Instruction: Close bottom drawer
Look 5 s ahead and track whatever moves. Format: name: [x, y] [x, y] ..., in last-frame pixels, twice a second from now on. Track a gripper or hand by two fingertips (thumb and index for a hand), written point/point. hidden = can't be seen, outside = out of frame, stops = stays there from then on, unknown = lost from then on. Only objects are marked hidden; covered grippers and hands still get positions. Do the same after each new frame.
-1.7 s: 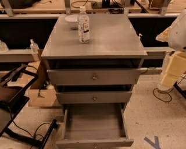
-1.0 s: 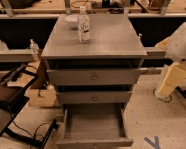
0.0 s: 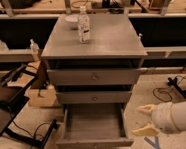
robot gripper with yellow fingers: [137, 109]/[132, 132] [132, 114]/[129, 130] [127, 120]/[126, 127] [124, 124]/[123, 127] [121, 127]/[121, 129] [119, 129]/[119, 131] [117, 135]/[117, 137] [115, 141]/[115, 143] [114, 146]/[114, 147] [113, 148]/[112, 148] [111, 146]/[111, 148]

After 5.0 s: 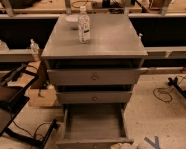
gray wooden drawer with knob: [95, 124] [95, 123] [95, 121] [94, 118] [94, 116] [94, 113] [94, 111] [94, 110] [94, 109] [94, 108] [94, 107]
robot gripper with yellow fingers: [111, 146]/[111, 148] [111, 144]/[111, 146] [110, 142]/[110, 144] [110, 139]/[109, 141] [108, 136]/[108, 138] [107, 133]/[107, 135] [105, 130]/[105, 131] [103, 127]/[103, 129] [103, 125]/[103, 127] [103, 124]/[103, 125] [103, 123]/[103, 125]

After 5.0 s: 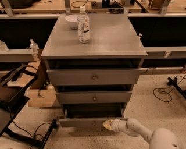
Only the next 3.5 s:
gray wooden drawer with knob: [94, 107] [94, 106] [94, 105] [94, 104] stops
robot gripper with yellow fingers: [103, 123]/[103, 125] [103, 122]/[102, 123] [103, 120]/[102, 122] [103, 121]/[102, 123] [103, 127]/[102, 128] [102, 126]/[102, 128] [102, 121]/[102, 123] [103, 117]/[102, 118]
human hand: outside [0, 145]/[1, 146] outside outside outside outside outside [1, 131]/[5, 131]

